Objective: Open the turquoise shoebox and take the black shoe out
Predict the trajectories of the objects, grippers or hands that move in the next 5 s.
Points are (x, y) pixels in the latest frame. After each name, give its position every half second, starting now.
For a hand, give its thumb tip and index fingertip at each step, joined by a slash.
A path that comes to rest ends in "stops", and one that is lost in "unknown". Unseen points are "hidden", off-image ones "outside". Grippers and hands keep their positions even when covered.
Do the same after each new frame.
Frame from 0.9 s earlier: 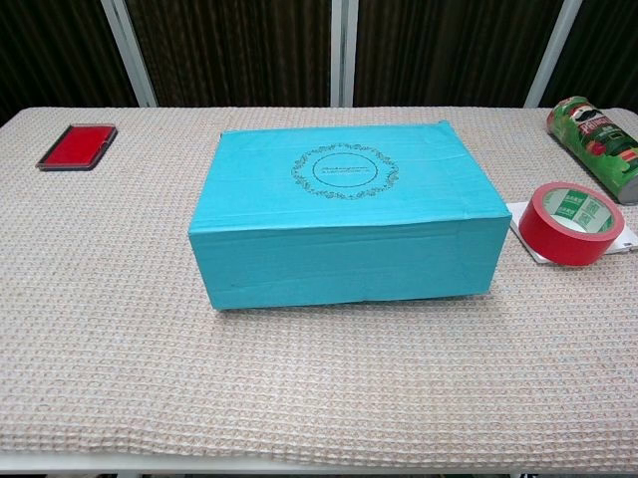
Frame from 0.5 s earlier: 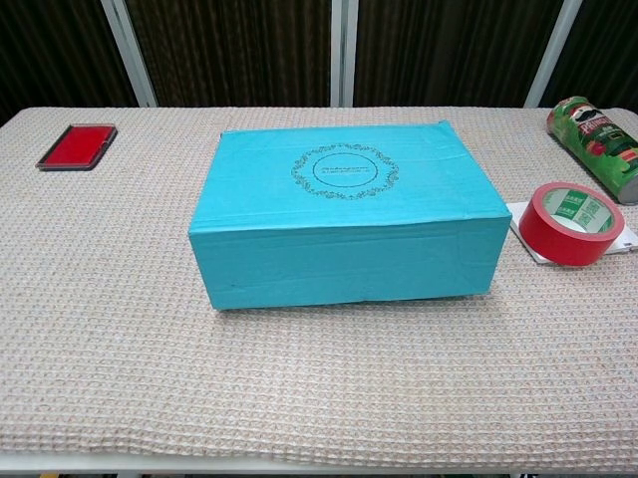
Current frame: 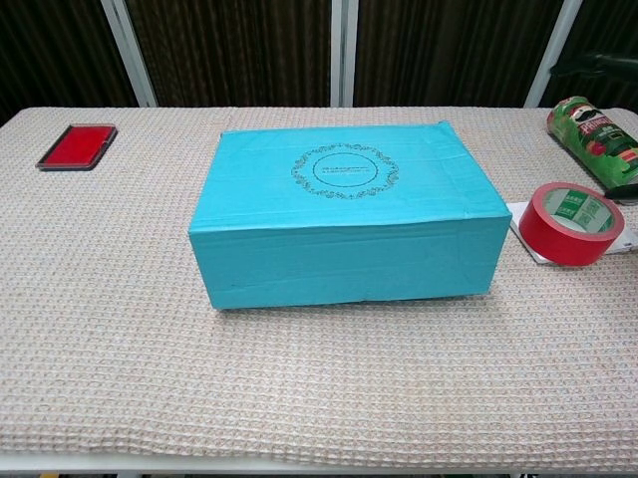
turquoise shoebox: (349, 213) (300, 211) (291, 209) (281, 207) (267, 191) (288, 172) (302, 172) (298, 187) stops
black shoe: hidden hidden hidden hidden (300, 191) (300, 191) (302, 191) (304, 191) (304, 191) (289, 181) (406, 123)
five-fingered robot hand: (605, 193)/(551, 71) (449, 243)/(381, 132) (441, 231)/(375, 124) (427, 212)/(373, 133) (412, 173)/(393, 119) (435, 85)/(442, 49) (450, 27)/(473, 5) (404, 116)/(402, 12) (334, 212)/(292, 134) (297, 195)/(256, 149) (413, 135)/(386, 73)

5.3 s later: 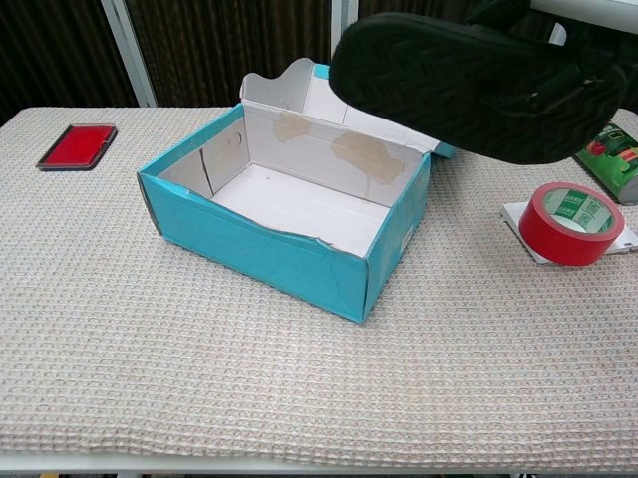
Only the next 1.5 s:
black shoe: (477, 88) (487, 151) (471, 180) (461, 169)
five-fingered robot hand: (482, 99)/(465, 27) (503, 167)/(457, 97) (512, 191)/(431, 111) (515, 191)/(431, 112)

